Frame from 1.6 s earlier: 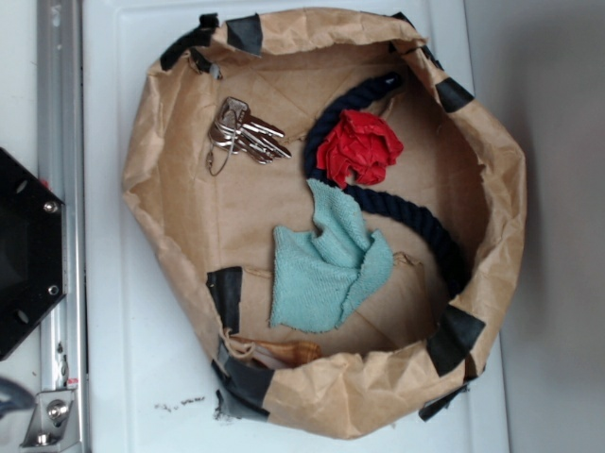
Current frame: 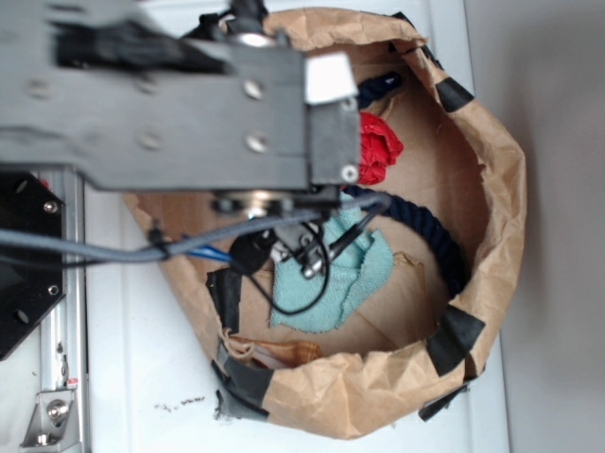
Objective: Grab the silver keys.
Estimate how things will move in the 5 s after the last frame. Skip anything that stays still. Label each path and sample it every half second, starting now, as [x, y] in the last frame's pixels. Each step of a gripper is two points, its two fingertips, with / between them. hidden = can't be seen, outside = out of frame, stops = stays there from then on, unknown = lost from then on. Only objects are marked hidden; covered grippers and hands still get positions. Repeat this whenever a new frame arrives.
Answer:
black robot gripper: [274, 184]/[274, 94] [282, 184]/[282, 96] [289, 184]/[289, 98] [296, 179]/[299, 96] [304, 156]/[320, 80] [294, 147]/[321, 75] [262, 153]/[293, 82] [248, 163]/[280, 94] [229, 166]/[260, 101] [224, 156]/[245, 115] [230, 144]/[241, 126]

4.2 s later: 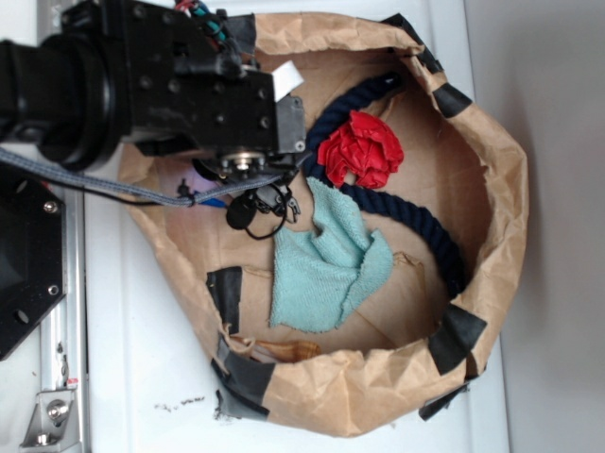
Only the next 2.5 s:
black robot gripper: [221, 167]/[252, 104] [226, 148]/[241, 122] [233, 144]/[243, 126] [243, 147]/[251, 128] [262, 154]/[268, 135] [271, 165]/[277, 147]

